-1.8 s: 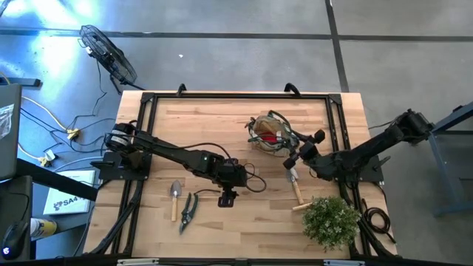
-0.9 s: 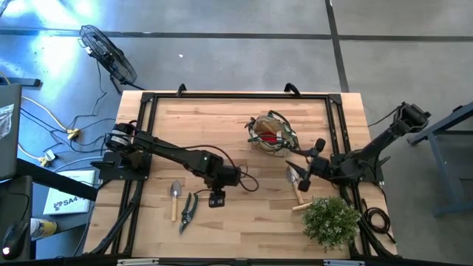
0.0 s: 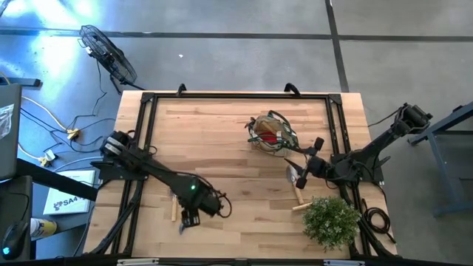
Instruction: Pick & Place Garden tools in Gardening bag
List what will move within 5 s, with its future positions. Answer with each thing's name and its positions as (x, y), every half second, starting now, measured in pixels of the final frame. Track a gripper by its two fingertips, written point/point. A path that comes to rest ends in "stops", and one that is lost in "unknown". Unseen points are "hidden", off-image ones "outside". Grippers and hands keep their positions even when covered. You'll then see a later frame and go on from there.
small trowel with wooden handle: (175, 199) (175, 199) (175, 199) (175, 199) (175, 199) (175, 199) (175, 199) (176, 200) (176, 200) (177, 200) (181, 189)
robot's left gripper: (187, 199)/(189, 211) (178, 203)/(182, 215) (160, 203)/(169, 211) (169, 210)/(178, 218) (173, 209)/(183, 215) (167, 204)/(175, 210) (169, 194)/(175, 197) (174, 209)/(180, 212) (176, 208)/(181, 210) (174, 209)/(180, 211) (168, 200)/(171, 201)
robot's right gripper: (285, 158)/(289, 149) (291, 145)/(297, 136) (290, 134)/(296, 126) (283, 141)/(288, 132) (282, 143)/(287, 134) (281, 146)/(285, 137) (281, 147)/(285, 138) (281, 147)/(285, 139) (280, 149)/(284, 140) (280, 151)/(283, 142) (279, 153)/(282, 144)

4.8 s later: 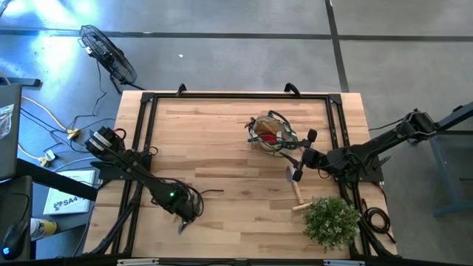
small trowel with wooden handle: (177, 199) (187, 172) (197, 152) (237, 161) (241, 166) stops
robot's left gripper: (175, 208)/(177, 209) (172, 183)/(174, 184) (198, 154)/(200, 156) (235, 161)/(236, 165) (244, 171)/(242, 175) (248, 170)/(246, 173) (251, 170)/(249, 173) (252, 169)/(251, 172) stops
robot's right gripper: (280, 152)/(283, 143) (279, 156)/(281, 147) (288, 171)/(286, 161) (276, 167)/(275, 157) (266, 172)/(266, 159) (260, 167)/(259, 153) (256, 172)/(253, 159) (253, 170)/(251, 157) (250, 170)/(249, 157) stops

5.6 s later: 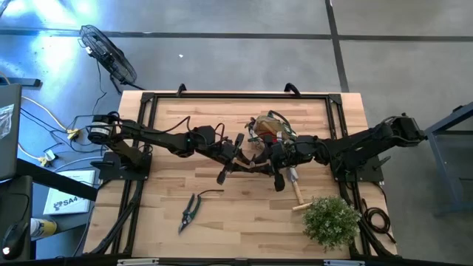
small trowel with wooden handle: (245, 165) (251, 157) (256, 149) (255, 143) (252, 136) (250, 130) (250, 124) (251, 125) (250, 128) stops
robot's left gripper: (255, 169)/(254, 172) (257, 159)/(255, 168) (247, 134)/(251, 146) (244, 135)/(248, 147) (230, 139)/(234, 151) (224, 142)/(228, 153) (225, 142)/(229, 154) (225, 143)/(229, 154) (230, 126)/(237, 137) (236, 124)/(243, 135) (242, 125)/(248, 135)
robot's right gripper: (248, 168)/(247, 165) (248, 164)/(247, 161) (256, 150)/(257, 147) (260, 146)/(261, 144) (244, 146)/(245, 143) (247, 129)/(249, 127) (247, 126)/(248, 124) (247, 126)/(248, 124) (247, 133)/(249, 131) stops

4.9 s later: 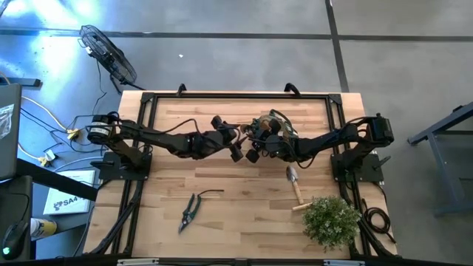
small trowel with wooden handle: (250, 129) (251, 129) (252, 130) (254, 132) (256, 135) stops
beige gardening bag with green trim: (273, 134) (273, 134) (273, 134) (273, 134) (282, 141) (288, 145) (285, 147) stops
robot's left gripper: (241, 125)/(248, 136) (246, 128)/(247, 130) (248, 130)/(248, 130) (248, 132)/(248, 132) (250, 134)/(250, 134) stops
robot's right gripper: (247, 134)/(249, 132) (247, 134)/(249, 132) (246, 136)/(249, 132) (246, 142)/(254, 132) (257, 144)/(266, 132) (262, 146)/(270, 133) (258, 148)/(265, 137) (256, 156)/(260, 145) stops

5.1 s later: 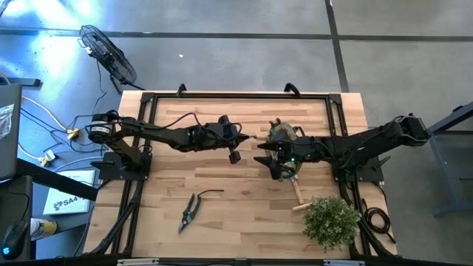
robot's right gripper: (254, 158)/(257, 147) (254, 164)/(257, 150) (255, 163)/(258, 149) (255, 162)/(258, 149) (255, 162)/(258, 148) (254, 160)/(258, 146) (255, 161)/(257, 150) (256, 157)/(257, 154) (256, 156)/(256, 155) (259, 158)/(259, 158) (293, 138)/(293, 138)

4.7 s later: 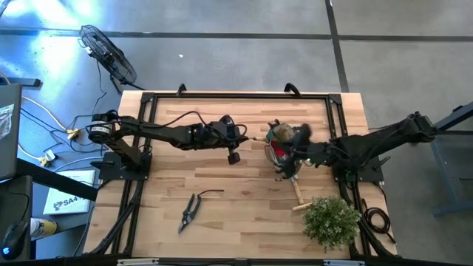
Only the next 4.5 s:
small trowel with wooden handle: (256, 139) (257, 139) (256, 139) (256, 140) (255, 140) (258, 141) (265, 141) stops
robot's left gripper: (248, 138)/(248, 138) (249, 138)/(249, 138) (249, 138)/(249, 138) (246, 140)/(246, 140) (246, 140)/(246, 140) (248, 139)/(248, 139) (254, 139)/(254, 139) (260, 140)/(260, 140) stops
robot's right gripper: (275, 144)/(275, 144) (303, 137)/(303, 137) (303, 143)/(303, 143) (289, 145)/(289, 145) (289, 144)/(289, 144) (293, 143)/(293, 143) (291, 145)/(291, 145) (290, 145)/(290, 145) (286, 147)/(286, 147) (298, 140)/(298, 140)

